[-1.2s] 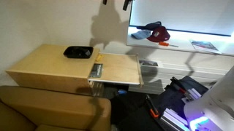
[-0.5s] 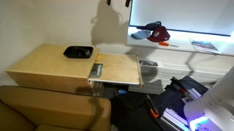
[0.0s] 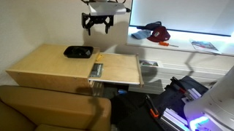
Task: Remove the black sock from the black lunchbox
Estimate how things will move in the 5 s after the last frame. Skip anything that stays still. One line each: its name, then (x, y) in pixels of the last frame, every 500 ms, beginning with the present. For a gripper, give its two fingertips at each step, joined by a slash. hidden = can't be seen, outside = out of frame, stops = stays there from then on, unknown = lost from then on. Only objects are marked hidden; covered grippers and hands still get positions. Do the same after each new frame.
black sock: (79, 52) (79, 52) (79, 52) (79, 52) (79, 52) (79, 53) (78, 51) (78, 46) (75, 42) (69, 49) (66, 58)
robot gripper: (90, 35)/(106, 33) (90, 36)/(106, 34) (85, 41)/(101, 40) (80, 47)/(95, 46) (76, 52)/(89, 51) (76, 55)/(87, 55) (78, 50)/(80, 50) (77, 37)/(78, 37) (72, 27)/(74, 27) (66, 33)/(68, 33) (66, 48)/(69, 48)

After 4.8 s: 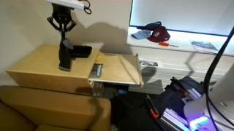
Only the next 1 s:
black sock: (65, 53) (69, 66) (74, 65)
robot gripper: (62, 36)/(64, 36) (72, 63)/(75, 62) (71, 61)/(80, 60)

